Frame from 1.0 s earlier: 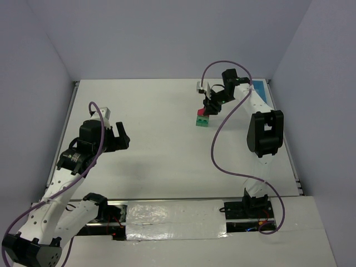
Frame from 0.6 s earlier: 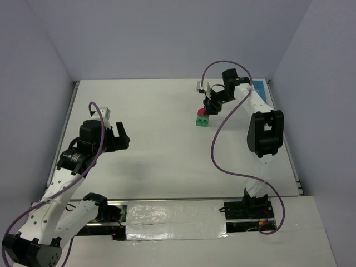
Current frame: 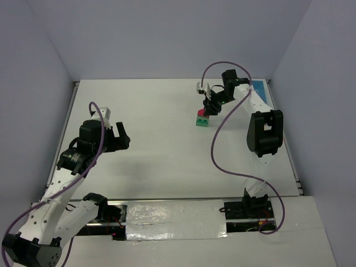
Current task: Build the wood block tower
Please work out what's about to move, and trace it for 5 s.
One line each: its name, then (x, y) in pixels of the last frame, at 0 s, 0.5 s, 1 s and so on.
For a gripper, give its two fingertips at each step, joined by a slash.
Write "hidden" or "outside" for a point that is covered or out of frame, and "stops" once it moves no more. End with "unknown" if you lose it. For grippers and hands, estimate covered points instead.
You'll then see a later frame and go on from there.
robot's left gripper: (110, 140)/(129, 138) (110, 140)/(129, 139) (110, 140)/(129, 139) (110, 140)/(129, 139) (110, 140)/(129, 139) (110, 141)/(129, 139) (110, 140)/(129, 139) (110, 140)/(129, 138) (110, 140)/(129, 138) (104, 140)/(123, 136) (77, 140)/(97, 131)
robot's right gripper: (204, 115)/(204, 110) (203, 120)/(204, 107) (203, 122)/(204, 109) (204, 121)/(206, 106) (206, 119)/(208, 105) (206, 119)/(209, 104) (205, 119)/(209, 104) (205, 118)/(208, 103) (204, 118)/(207, 103) (205, 114)/(211, 98) (235, 115)/(255, 114)

